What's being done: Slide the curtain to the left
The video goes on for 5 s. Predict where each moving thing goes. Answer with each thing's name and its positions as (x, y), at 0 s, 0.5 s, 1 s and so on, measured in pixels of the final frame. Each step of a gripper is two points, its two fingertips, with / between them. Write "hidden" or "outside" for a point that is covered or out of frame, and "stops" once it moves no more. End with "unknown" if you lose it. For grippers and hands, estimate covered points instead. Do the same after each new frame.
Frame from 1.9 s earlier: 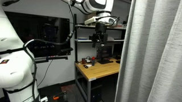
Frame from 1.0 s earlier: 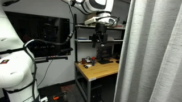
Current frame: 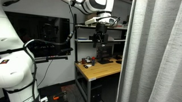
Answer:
black two-finger gripper: (94, 48)/(103, 46) (101, 48)/(110, 47) (109, 50)/(118, 49) (110, 51)/(120, 51) (116, 51)/(125, 52) (120, 49)/(130, 50) (125, 46)/(135, 48) (128, 45)/(137, 47) (130, 45)/(135, 47) (131, 45)/(132, 46) (124, 43)/(125, 44)

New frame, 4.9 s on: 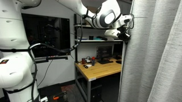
gray curtain: (153, 52) (146, 52) (141, 52) (137, 52) (135, 52) (134, 52) (133, 52) (132, 51) (131, 51) stops
black two-finger gripper: (126, 44)/(127, 44) (111, 40)/(112, 40) (102, 37)/(103, 37) (95, 35)/(95, 35) (89, 34)/(90, 34) (87, 33)/(88, 34) (85, 33)/(86, 34) (83, 33)/(84, 34) (81, 33)/(82, 34) stops

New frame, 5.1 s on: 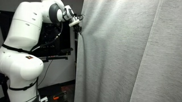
gray curtain: (130, 51) (129, 51) (129, 51) (135, 52) (139, 52) (139, 52) (140, 52) (138, 52) stops
black two-finger gripper: (80, 34)/(81, 35) (79, 35)/(80, 35) (79, 35)/(80, 35) (86, 35)/(91, 34) (93, 35)/(101, 33) (97, 36)/(106, 33) (100, 36)/(109, 33) (99, 39)/(108, 38) (94, 42)/(104, 42) (94, 45)/(103, 45) (94, 48)/(103, 49)

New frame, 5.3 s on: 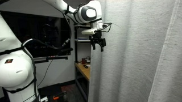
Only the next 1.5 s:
black two-finger gripper: (94, 50)/(102, 51) (92, 51)/(99, 54) (91, 53)/(98, 56) (91, 53)/(98, 56)

